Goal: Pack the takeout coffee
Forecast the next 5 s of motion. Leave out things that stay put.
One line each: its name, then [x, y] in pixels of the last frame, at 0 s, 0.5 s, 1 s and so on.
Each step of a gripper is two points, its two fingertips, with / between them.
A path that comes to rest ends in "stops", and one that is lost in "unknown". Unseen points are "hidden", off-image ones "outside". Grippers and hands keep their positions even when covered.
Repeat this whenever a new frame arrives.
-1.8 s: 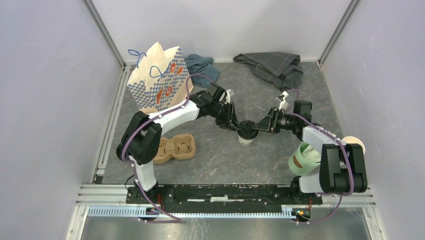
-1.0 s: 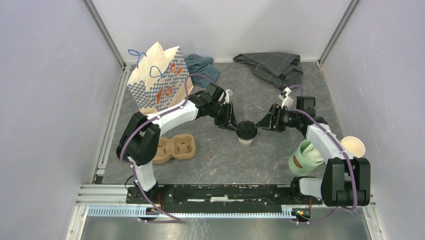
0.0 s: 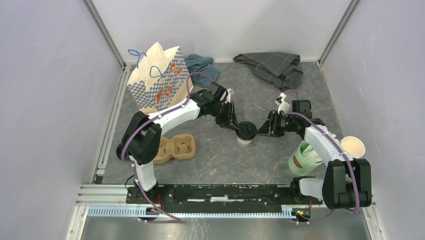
white coffee cup with black lid: [246, 133] [246, 133] [246, 133] [246, 133] [249, 131] [266, 119] [279, 111] [279, 108] [279, 113] [277, 113] [260, 123]
robot's left gripper: [236, 130]/[239, 129] [236, 129]/[241, 128] [229, 124]/[243, 123] [214, 114]/[230, 114] [212, 117]/[228, 117] [215, 114]/[232, 114] [215, 115]/[232, 114] [214, 114]/[230, 114] [216, 114]/[232, 114] [216, 114]/[232, 114] [223, 108]/[236, 102]
robot's right gripper: [256, 133]/[260, 134] [257, 132]/[263, 132] [249, 125]/[263, 120] [237, 133]/[251, 122] [240, 133]/[253, 122] [269, 110]/[286, 106] [272, 106]/[291, 102] [272, 102]/[290, 99] [271, 108]/[290, 104] [271, 108]/[289, 105] [256, 120]/[271, 111]

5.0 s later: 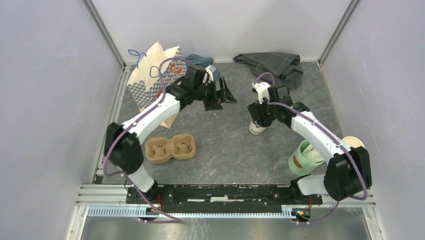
white coffee cup with black lid: [259, 123] [256, 124] [256, 127] [254, 126] [254, 126] [254, 126] [257, 124] [275, 114] [280, 111] stops
robot's left gripper: [224, 108]/[237, 103] [239, 117]/[251, 112] [244, 121]/[255, 117] [243, 121]/[254, 117] [240, 120]/[253, 116] [219, 111]/[233, 106] [216, 115]/[230, 111] [215, 113]/[229, 108] [214, 111]/[228, 107] [214, 113]/[228, 109] [218, 113]/[233, 110]
robot's right gripper: [254, 120]/[270, 111] [250, 123]/[264, 112] [250, 123]/[264, 112] [251, 118]/[267, 108] [250, 123]/[265, 113] [248, 127]/[262, 116] [252, 123]/[266, 114] [275, 110]/[293, 107] [275, 103]/[294, 99] [322, 110]/[345, 117] [341, 137]/[351, 145]

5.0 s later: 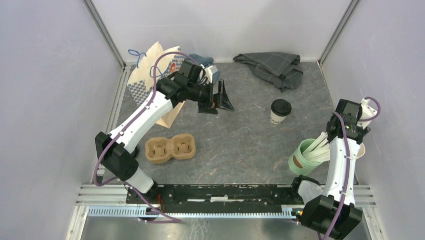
white paper cup: [352, 148] [352, 148] [352, 148] [354, 146] hidden hidden [243, 133] hidden [248, 136] stops
robot's left gripper: [219, 113]/[233, 110] [218, 113]/[232, 111] [218, 114]/[232, 112] [218, 113]/[232, 112] [218, 115]/[233, 114] [216, 112]/[231, 111] [185, 124]/[201, 119] [171, 131]/[187, 121] [137, 136]/[146, 122] [128, 143]/[131, 134] [129, 145]/[131, 139]
robot's right gripper: [341, 137]/[350, 145] [345, 138]/[348, 140] [346, 138]/[347, 140] [347, 136]/[347, 136] [350, 125]/[350, 125] [317, 82]/[317, 82] [236, 135]/[236, 135] [235, 146]/[242, 134] [233, 127]/[246, 112] [244, 129]/[259, 117] [243, 131]/[257, 119]

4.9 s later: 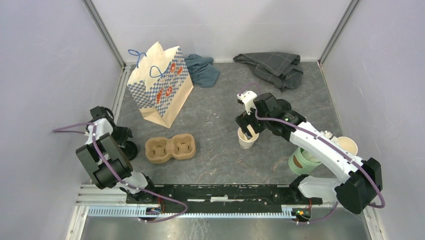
robot's left gripper: [129, 145]/[131, 138] [129, 143]/[130, 141] [129, 142]/[129, 142] [126, 138]/[126, 138] [122, 128]/[122, 128] [127, 141]/[133, 130] [126, 141]/[131, 134] [128, 141]/[130, 137] stops

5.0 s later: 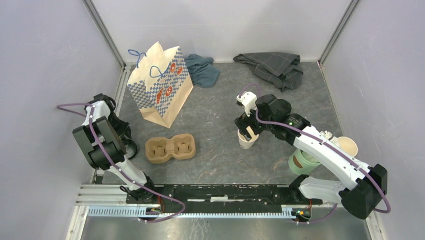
black plastic lid: [126, 151] [126, 151] [124, 146] [127, 133] [150, 104] [176, 91] [186, 98] [189, 101] [190, 100] [192, 100] [199, 103]
robot's left gripper: [128, 142]/[130, 139] [128, 142]/[129, 141] [128, 140]/[128, 140] [127, 126]/[127, 126] [152, 91]/[152, 91] [173, 90]/[173, 90] [183, 98]/[183, 98] [186, 100]/[186, 100] stops
robot's right gripper: [241, 131]/[254, 118] [241, 131]/[254, 118] [241, 131]/[254, 118] [237, 134]/[250, 119] [226, 125]/[239, 110] [204, 104]/[211, 97] [195, 103]/[197, 98] [192, 99]/[194, 93] [190, 100]/[194, 94] [189, 99]/[193, 94] [196, 101]/[201, 96]

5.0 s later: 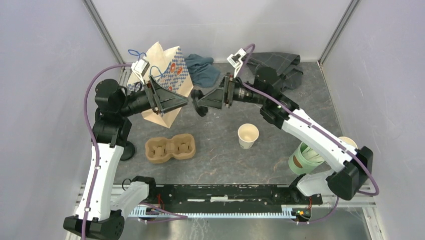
black plastic lid: [199, 103] [235, 116] [252, 130] [251, 134] stops
robot's left gripper: [187, 102]/[188, 99] [184, 118]/[192, 111] [202, 122]/[212, 116] [202, 121]/[211, 115] [202, 121]/[211, 115] [203, 121]/[212, 116] [203, 122]/[212, 116] [213, 128]/[224, 123] [234, 131]/[244, 127] [238, 132]/[244, 129] [238, 133]/[243, 131]
robot's right gripper: [198, 101]/[203, 97] [242, 124]/[255, 115] [244, 133]/[257, 123] [243, 136]/[256, 125] [241, 135]/[254, 125] [242, 137]/[254, 126] [242, 136]/[254, 125] [241, 124]/[256, 113] [254, 133]/[264, 131] [255, 129]/[262, 129] [256, 129]/[261, 130]

